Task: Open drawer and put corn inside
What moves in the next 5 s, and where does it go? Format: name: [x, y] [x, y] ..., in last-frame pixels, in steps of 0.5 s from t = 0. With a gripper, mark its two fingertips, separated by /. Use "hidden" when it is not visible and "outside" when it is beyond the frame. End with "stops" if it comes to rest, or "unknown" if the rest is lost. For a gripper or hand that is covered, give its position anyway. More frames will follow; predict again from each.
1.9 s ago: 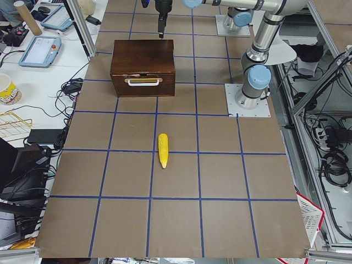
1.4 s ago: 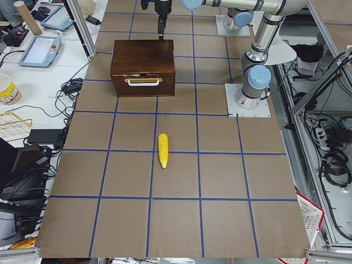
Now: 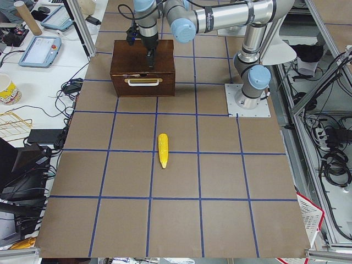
robot's left gripper: [152, 72]/[154, 59] [147, 88]/[150, 74] [145, 95]/[146, 80] [144, 97]/[144, 82] [144, 98]/[144, 83] [144, 98]/[144, 83] [145, 98]/[144, 83] [145, 99]/[145, 84] [145, 100]/[145, 85] stops

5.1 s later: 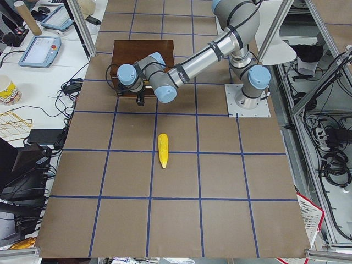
wooden drawer with white handle: [144, 80] [144, 82] [144, 84] [143, 86] [143, 88] stops
robot's left gripper: [144, 102]/[144, 87] [144, 106]/[144, 91] [144, 109]/[144, 95] [144, 112]/[144, 97] [144, 116]/[144, 101] [145, 120]/[144, 104] [144, 117]/[143, 101] [148, 124]/[153, 108] [159, 137]/[170, 123] [161, 147]/[176, 139] [157, 144]/[174, 141]

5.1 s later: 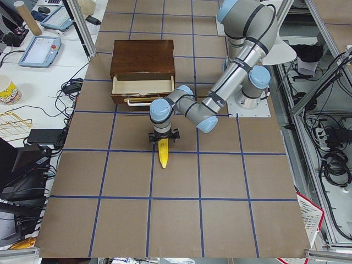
yellow corn cob: [163, 150] [163, 150] [163, 150] [163, 150] [161, 149] [160, 140] [159, 122] [156, 107] [153, 93] [150, 79] [152, 78]
robot's left gripper: [157, 144]/[173, 141] [156, 145]/[172, 144] [155, 148]/[171, 146] [158, 149]/[166, 148] [159, 148]/[164, 147] [158, 142]/[163, 142] [156, 122]/[162, 122] [152, 94]/[157, 94] [148, 80]/[153, 80] [143, 79]/[147, 77] [146, 81]/[148, 78]

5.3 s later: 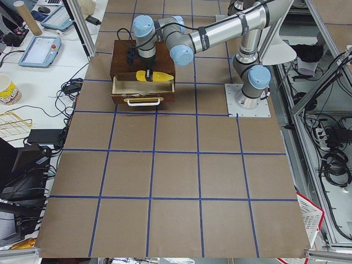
yellow corn cob: [154, 76] [155, 81] [151, 85] [147, 88] [144, 90] [148, 85] [151, 79] [152, 78] [153, 80] stops
robot's left gripper: [151, 82]/[151, 78] [152, 87]/[152, 83] [141, 87]/[141, 83] [139, 87]/[139, 83] [139, 89]/[139, 79] [140, 88]/[140, 75] [143, 76]/[145, 63] [152, 52]/[154, 41] [164, 42]/[167, 32] stops

